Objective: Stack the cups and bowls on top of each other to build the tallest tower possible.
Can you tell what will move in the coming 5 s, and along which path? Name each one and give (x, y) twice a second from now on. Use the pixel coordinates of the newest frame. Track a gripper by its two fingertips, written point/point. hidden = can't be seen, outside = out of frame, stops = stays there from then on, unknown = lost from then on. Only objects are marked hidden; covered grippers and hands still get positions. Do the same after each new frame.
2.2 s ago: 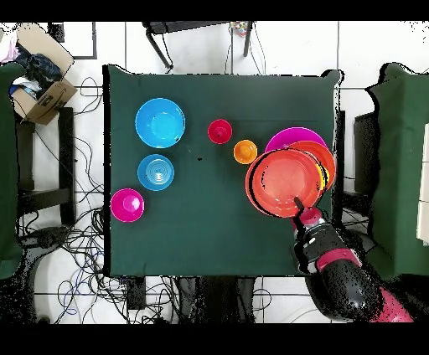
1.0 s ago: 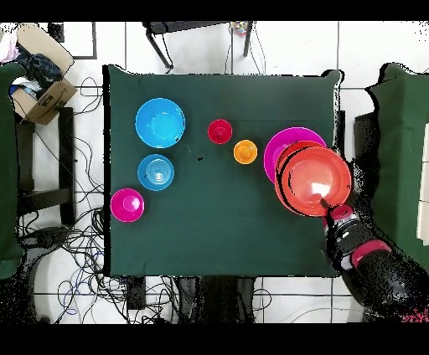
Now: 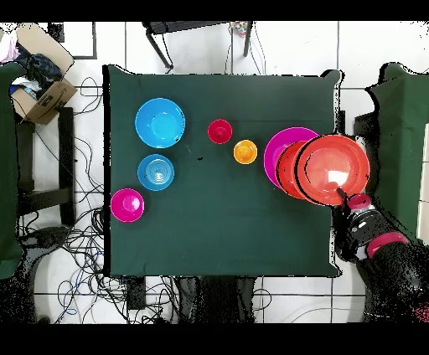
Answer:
orange plate: (333, 170) (332, 168) (330, 167) (324, 165) (316, 165) (311, 164) (306, 166) (306, 169) (309, 171) (313, 171) (319, 173)
gripper: (343, 190)/(343, 190) (341, 188)/(341, 188) (340, 187)/(340, 187) (332, 185)/(332, 185) (324, 185)/(324, 185) (320, 184)/(320, 184) (316, 186)/(316, 186) (316, 188)/(316, 188) (319, 191)/(319, 191) (323, 190)/(323, 190) (330, 195)/(330, 195)

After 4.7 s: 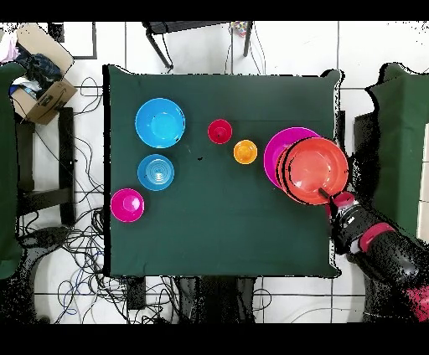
orange plate: (315, 171) (320, 174) (323, 177) (321, 179) (320, 181) (318, 181) (316, 180) (316, 181) (317, 182) (328, 179) (332, 182)
gripper: (323, 190)/(323, 190) (330, 195)/(330, 195) (333, 196)/(333, 196) (332, 197)/(332, 197) (331, 198)/(331, 198) (329, 199)/(329, 199) (327, 197)/(327, 197) (328, 198)/(328, 198) (329, 197)/(329, 197) (333, 198)/(333, 198) (340, 201)/(340, 201)

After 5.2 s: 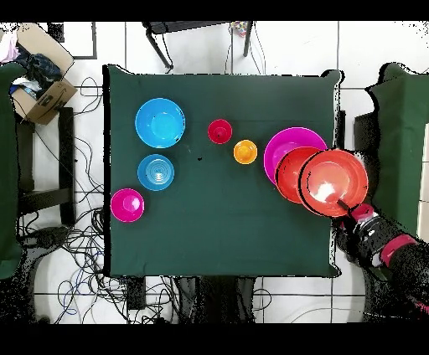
orange plate: (334, 183) (335, 183) (334, 182) (331, 181) (332, 181) (333, 182) (331, 183) (329, 182) (330, 183) (329, 183) (323, 183)
gripper: (342, 202)/(342, 202) (342, 202)/(342, 202) (344, 201)/(344, 201) (339, 200)/(339, 200) (339, 200)/(339, 200) (340, 201)/(340, 201) (340, 202)/(340, 202) (336, 202)/(336, 202) (336, 202)/(336, 202) (336, 202)/(336, 202) (332, 201)/(332, 201)

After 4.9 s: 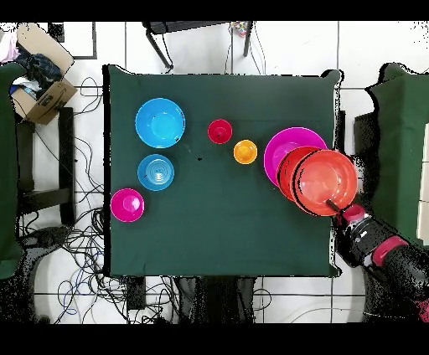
orange plate: (324, 183) (315, 186) (309, 187) (305, 189) (305, 188) (306, 187) (310, 185) (313, 185) (315, 186) (312, 186) (310, 186)
gripper: (331, 202)/(331, 202) (322, 204)/(322, 204) (318, 205)/(318, 205) (315, 204)/(315, 204) (314, 204)/(314, 204) (315, 203)/(315, 203) (316, 202)/(316, 202) (320, 203)/(320, 203) (324, 204)/(324, 204) (321, 204)/(321, 204) (316, 204)/(316, 204)

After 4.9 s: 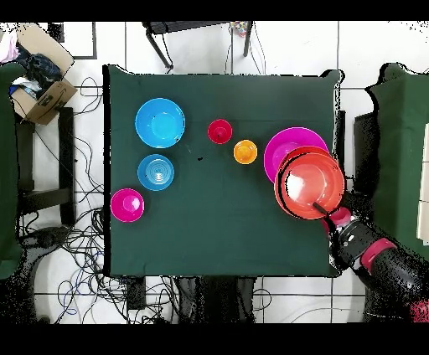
orange plate: (310, 186) (309, 187) (310, 189) (308, 193) (308, 196) (310, 197) (313, 198) (315, 197) (316, 195) (318, 190) (317, 189)
gripper: (318, 204)/(318, 204) (317, 205)/(317, 205) (319, 206)/(319, 206) (317, 210)/(317, 210) (318, 212)/(318, 212) (321, 212)/(321, 212) (325, 213)/(325, 213) (326, 212)/(326, 212) (327, 211)/(327, 211) (328, 207)/(328, 207) (327, 207)/(327, 207)

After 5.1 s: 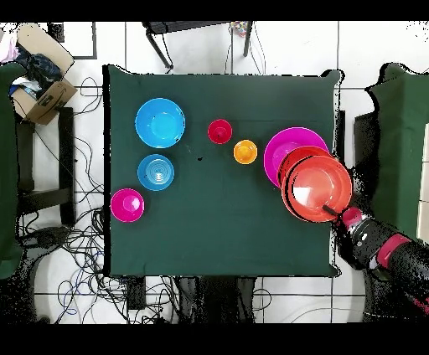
orange plate: (317, 189) (318, 189) (319, 188) (307, 187) (258, 175) (223, 178) (211, 190) (217, 213) (219, 223) (227, 229) (227, 220)
gripper: (327, 207)/(327, 207) (327, 207)/(327, 207) (328, 206)/(328, 206) (330, 206)/(330, 206) (300, 188)/(300, 188) (254, 184)/(254, 184) (236, 199)/(236, 199) (236, 217)/(236, 217) (234, 228)/(244, 235) (248, 218)/(257, 226) (255, 198)/(266, 205)

